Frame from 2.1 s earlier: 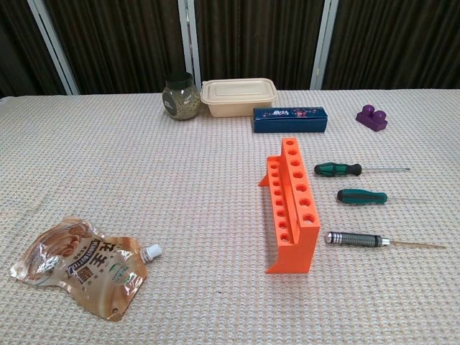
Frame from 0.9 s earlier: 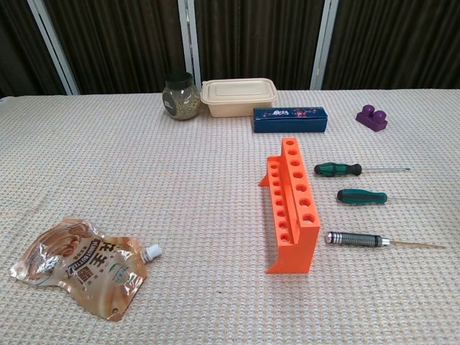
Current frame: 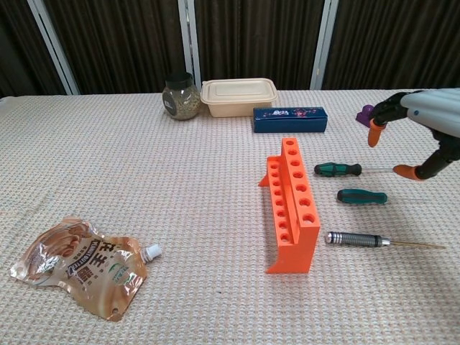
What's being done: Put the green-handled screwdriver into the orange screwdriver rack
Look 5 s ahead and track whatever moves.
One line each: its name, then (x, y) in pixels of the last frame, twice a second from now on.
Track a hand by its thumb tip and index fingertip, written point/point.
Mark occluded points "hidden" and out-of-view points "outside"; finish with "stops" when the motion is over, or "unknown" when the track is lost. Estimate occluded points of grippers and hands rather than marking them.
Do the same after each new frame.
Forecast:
teal-handled screwdriver: (372, 197) (372, 197) (372, 197) (372, 198) (387, 205) (387, 205) (387, 205) (387, 206) (386, 209) (377, 194) (378, 142)
green and black screwdriver: (349, 170) (349, 170) (349, 170) (350, 171) (356, 178) stops
robot hand: (396, 170)/(372, 144) (371, 184)/(349, 166) (354, 196)/(334, 180) (366, 202)/(345, 187) (391, 214)/(369, 201) (390, 209)/(364, 187) (390, 211)/(364, 190) (393, 217)/(371, 198) (392, 221)/(375, 205) (383, 207)/(368, 189) (381, 155)/(376, 130)

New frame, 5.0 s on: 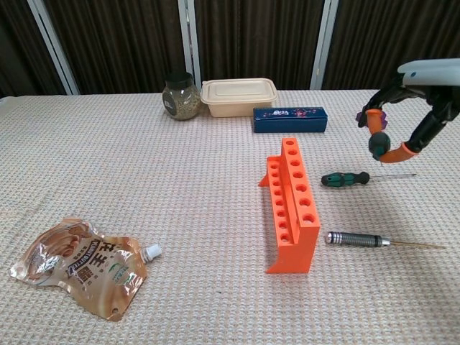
teal-handled screwdriver: (379, 144) (372, 101) (350, 66) (332, 96) (326, 114) (321, 125) (313, 139) (307, 150) (304, 156) (303, 165) (303, 172)
robot hand: (382, 158)/(377, 134) (377, 104)/(369, 74) (358, 59)/(346, 46) (338, 91)/(328, 75) (331, 109)/(323, 90) (326, 121)/(318, 99) (318, 137)/(309, 111) (310, 150)/(302, 119) (307, 155)/(299, 124) (307, 156)/(298, 131) (310, 135)/(290, 115)

